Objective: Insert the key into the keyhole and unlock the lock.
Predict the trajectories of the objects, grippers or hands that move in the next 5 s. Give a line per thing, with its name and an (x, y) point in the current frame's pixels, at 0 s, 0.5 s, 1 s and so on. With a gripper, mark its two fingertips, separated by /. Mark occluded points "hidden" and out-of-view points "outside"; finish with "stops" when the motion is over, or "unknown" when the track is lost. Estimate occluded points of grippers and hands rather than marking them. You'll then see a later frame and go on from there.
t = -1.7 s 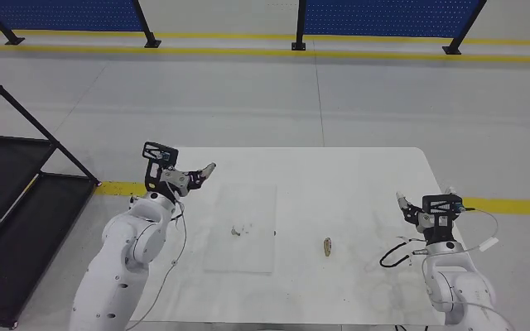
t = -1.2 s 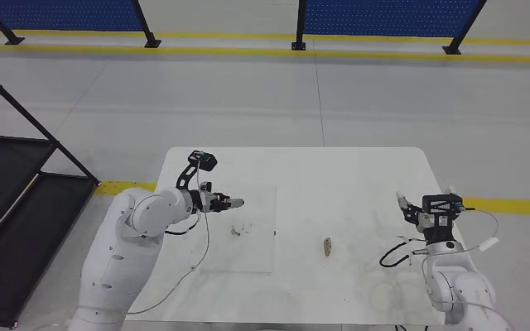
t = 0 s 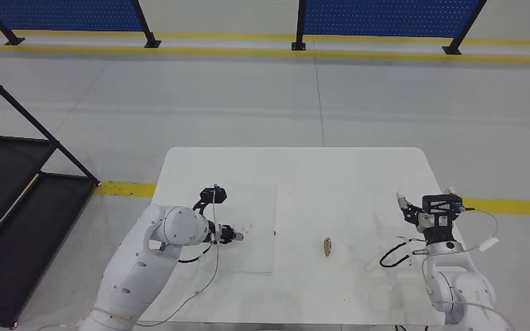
small silver key: (235, 233) (235, 233) (235, 233) (236, 228) (237, 220) (231, 211) (215, 210) stops
robot's left gripper: (217, 234)/(245, 237) (227, 235)/(240, 237) (231, 233)/(239, 234) (237, 231)/(238, 231) (241, 216)/(241, 216) (230, 213)/(230, 213) (212, 208)/(212, 208) stops
robot's right gripper: (394, 194)/(451, 191) (394, 194)/(451, 191) (394, 194)/(451, 191) (394, 194)/(451, 191) (394, 194)/(451, 191) (394, 194)/(451, 191) (394, 194)/(451, 191) (359, 211)/(409, 196) (326, 220)/(370, 200) (316, 235)/(360, 214) (315, 238)/(359, 220)

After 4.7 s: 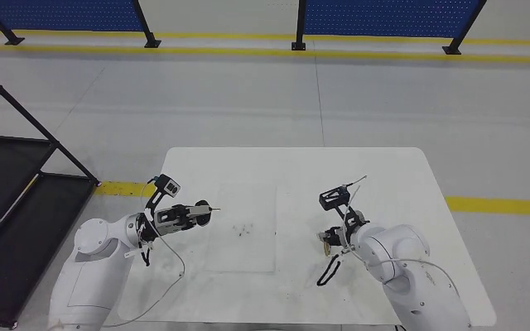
small silver key: (212, 209) (212, 209) (212, 209) (212, 209) (212, 209) (212, 209) (212, 209) (212, 209) (212, 209) (213, 209) (226, 213)
brass padlock: (327, 247) (327, 247) (327, 247) (327, 247) (327, 247) (327, 247) (322, 238) (318, 223) (316, 215) stops
robot's left gripper: (212, 208)/(212, 208) (212, 208)/(212, 208) (212, 208)/(212, 208) (212, 208)/(212, 208) (212, 208)/(212, 208) (212, 208)/(212, 208) (212, 208)/(212, 208) (212, 208)/(212, 208) (212, 208)/(212, 208) (212, 208)/(212, 208) (234, 211)/(234, 211)
robot's right gripper: (315, 238)/(359, 220) (312, 242)/(355, 222) (306, 253)/(346, 231) (307, 259)/(345, 241) (314, 255)/(334, 247) (316, 251)/(329, 246) (321, 238)/(322, 238) (306, 221)/(307, 222) (313, 208)/(313, 209) (310, 213)/(310, 213) (310, 213)/(310, 213)

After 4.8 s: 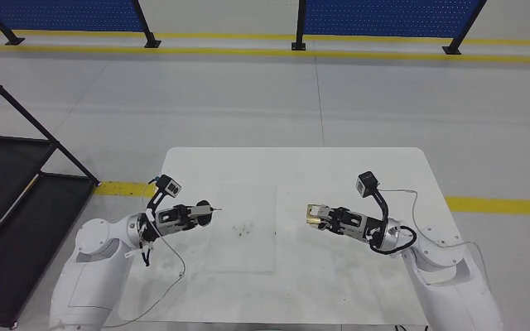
small silver key: (214, 209) (244, 218) (265, 224) (271, 227) (275, 228) (276, 229) stops
brass padlock: (316, 215) (312, 219) (306, 225) (301, 230) (300, 230) (299, 230) (298, 231) stops
robot's left gripper: (213, 209)/(213, 208) (256, 219)/(256, 219) (265, 223)/(265, 222) (270, 226)/(270, 225) (275, 226)/(275, 226) (276, 227)/(276, 227) (276, 227)/(276, 226) (276, 227)/(276, 227) (277, 226)/(277, 226) (278, 227)/(278, 227) (279, 230)/(279, 230)
robot's right gripper: (310, 213)/(310, 213) (310, 213)/(310, 213) (298, 223)/(298, 224) (293, 227)/(293, 228) (293, 227)/(293, 228) (291, 228)/(292, 228) (290, 228)/(290, 228) stops

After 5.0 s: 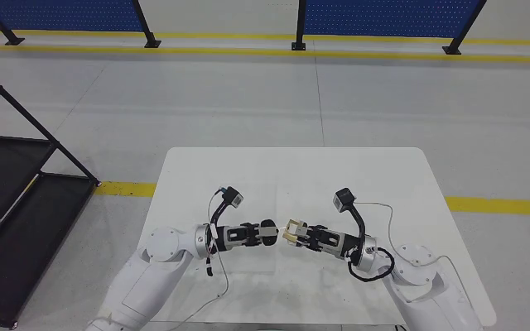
small silver key: (279, 229) (279, 233) (273, 231) (267, 228) (257, 227) (253, 222) (251, 217) (249, 211) (254, 214) (260, 219) (263, 220)
robot's left gripper: (279, 230)/(279, 230) (279, 236)/(279, 236) (271, 226)/(271, 226) (268, 230)/(268, 230) (255, 229)/(256, 229) (257, 227)/(257, 227) (253, 211)/(253, 211) (249, 209)/(249, 210) (257, 208)/(257, 208) (262, 220)/(262, 220) (262, 219)/(262, 219)

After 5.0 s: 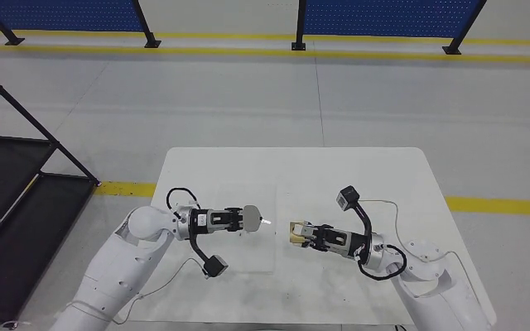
small silver key: (263, 220) (269, 230) (275, 230) (277, 231) (277, 229) (277, 228) (278, 230) (279, 232) (274, 234) (269, 236) (269, 240)
robot's left gripper: (262, 219)/(262, 219) (269, 230)/(269, 230) (276, 229)/(276, 229) (277, 230)/(277, 230) (276, 228)/(276, 228) (277, 228)/(277, 228) (278, 230)/(278, 230) (279, 233)/(279, 233) (279, 238)/(279, 238) (273, 237)/(273, 237) (268, 242)/(268, 242)
robot's right gripper: (293, 231)/(293, 231) (292, 232)/(292, 232) (291, 231)/(291, 231) (290, 231)/(290, 231) (290, 231)/(289, 231) (288, 233)/(288, 233) (288, 232)/(288, 233) (287, 234)/(287, 234) (287, 240)/(287, 240) stops

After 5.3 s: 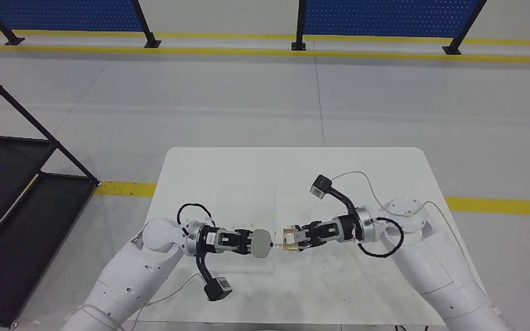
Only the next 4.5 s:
small silver key: (273, 244) (272, 241) (273, 240) (275, 239) (276, 240) (279, 240) (280, 238) stops
robot's left gripper: (273, 245)/(273, 245) (273, 242)/(273, 242) (274, 241)/(274, 241) (274, 239)/(274, 239) (275, 241)/(275, 241) (278, 241)/(278, 241) (280, 240)/(280, 240) (257, 218)/(268, 232) (251, 192)/(263, 233) (253, 178)/(257, 238)

